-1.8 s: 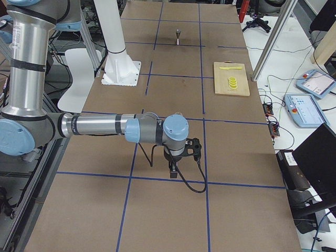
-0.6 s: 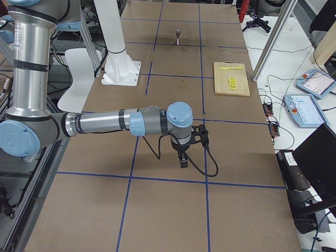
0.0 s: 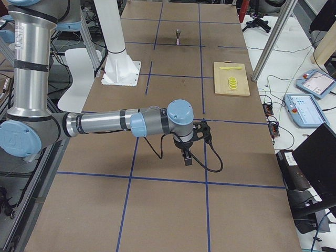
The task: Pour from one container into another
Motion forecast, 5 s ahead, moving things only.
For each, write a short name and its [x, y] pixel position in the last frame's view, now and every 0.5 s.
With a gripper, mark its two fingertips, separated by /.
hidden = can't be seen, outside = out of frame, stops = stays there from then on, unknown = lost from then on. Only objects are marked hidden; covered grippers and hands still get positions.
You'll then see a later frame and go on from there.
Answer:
robot's left gripper: outside outside [199, 1]/[194, 4] [195, 10]/[192, 14] [191, 15]/[190, 20] [188, 17]/[187, 23] [183, 26]/[182, 32] [180, 30]/[179, 36] [179, 33]/[177, 39] [178, 36]/[177, 42] [178, 37]/[177, 43]

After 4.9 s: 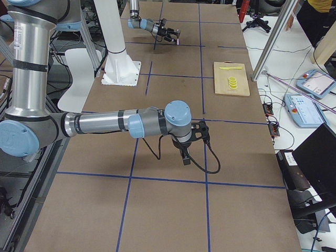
robot's left gripper: [178, 37]/[177, 43] [178, 37]/[177, 43] [178, 37]/[177, 43] [179, 38]/[178, 43] [181, 37]/[179, 42] [181, 39]/[180, 42] [181, 39]/[180, 42] [181, 40]/[181, 41] [181, 38]/[181, 39] [180, 40]/[179, 41] [179, 47]/[178, 48]

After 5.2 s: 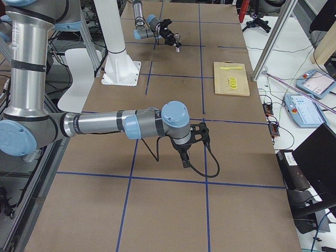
steel jigger: [177, 43] [182, 44] [187, 46] stops
robot's left gripper: [181, 47]/[179, 48] [189, 49]/[186, 50] [189, 52]/[186, 52] [187, 53]/[184, 53] [188, 52]/[185, 52] stops
robot's right gripper: [183, 146]/[187, 164] [183, 146]/[187, 164] [185, 140]/[187, 159] [185, 115]/[184, 132] [182, 95]/[180, 110] [180, 95]/[177, 109] [179, 100]/[176, 112] [178, 104]/[177, 115] [178, 108]/[177, 120] [178, 108]/[177, 119] [179, 111]/[178, 122]

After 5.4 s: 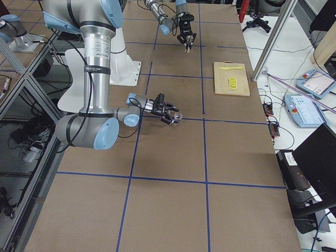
small clear glass cup: [178, 118] [178, 118] [178, 118] [179, 116] [182, 111] [186, 101] [190, 91] [194, 77] [196, 61] [194, 49] [194, 47]
robot's right gripper: [179, 112]/[178, 122] [180, 115]/[179, 122] [181, 116]/[180, 122] [181, 116]/[181, 121] [185, 109]/[185, 114] [189, 97]/[189, 103] [192, 91]/[194, 95] [197, 73]/[199, 77] [196, 56]/[198, 59] [195, 47]/[198, 50] [195, 44]/[198, 46]

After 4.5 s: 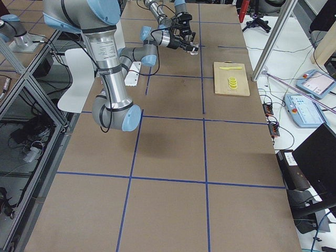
small clear glass cup: [194, 49] [194, 47] [193, 45] [193, 44] [192, 43] [192, 42] [191, 42] stops
robot's right gripper: [195, 48]/[198, 50] [195, 44]/[198, 46] [195, 44]/[198, 45] [193, 45]/[196, 46] [193, 42]/[196, 43] [192, 43]/[195, 43] [192, 43]/[194, 43] [191, 43]/[194, 43] stops

